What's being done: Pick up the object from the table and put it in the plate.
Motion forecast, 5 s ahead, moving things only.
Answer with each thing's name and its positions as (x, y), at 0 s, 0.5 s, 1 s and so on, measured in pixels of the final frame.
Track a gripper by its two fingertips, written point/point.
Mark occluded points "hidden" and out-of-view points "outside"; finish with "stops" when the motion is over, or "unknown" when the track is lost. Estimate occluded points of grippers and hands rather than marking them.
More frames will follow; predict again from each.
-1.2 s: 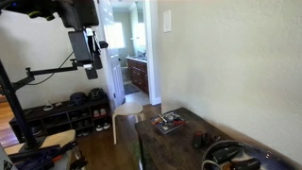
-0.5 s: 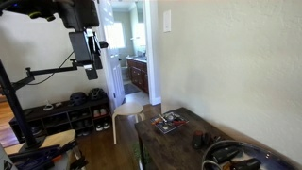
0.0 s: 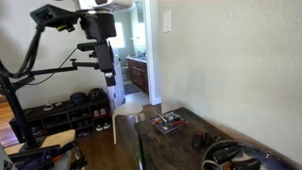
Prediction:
gripper: (112, 85)/(113, 76) (139, 93)/(133, 85) (155, 94)/(145, 86) (155, 94)/(146, 86) (162, 103)/(151, 95) (181, 109)/(166, 101) (199, 113)/(181, 106) (201, 113)/(183, 106) (200, 121)/(182, 114) (202, 131)/(184, 123) (203, 139)/(185, 130)

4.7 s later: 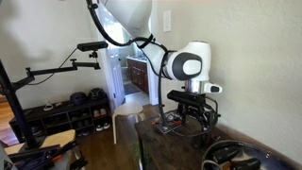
black and red car keys: (203, 140) (203, 140) (203, 140) (202, 140) (200, 139) (197, 132) (203, 128) (214, 133) (224, 143) (231, 152) (235, 157)
gripper: (203, 134)/(185, 126) (203, 141)/(185, 132) (204, 145)/(187, 136) (202, 146)/(191, 140) (200, 143)/(192, 139) (197, 134)/(189, 130) (206, 127)/(196, 124) (221, 135)/(210, 131) (233, 147)/(220, 142) (244, 156)/(230, 150) (248, 159)/(231, 152)

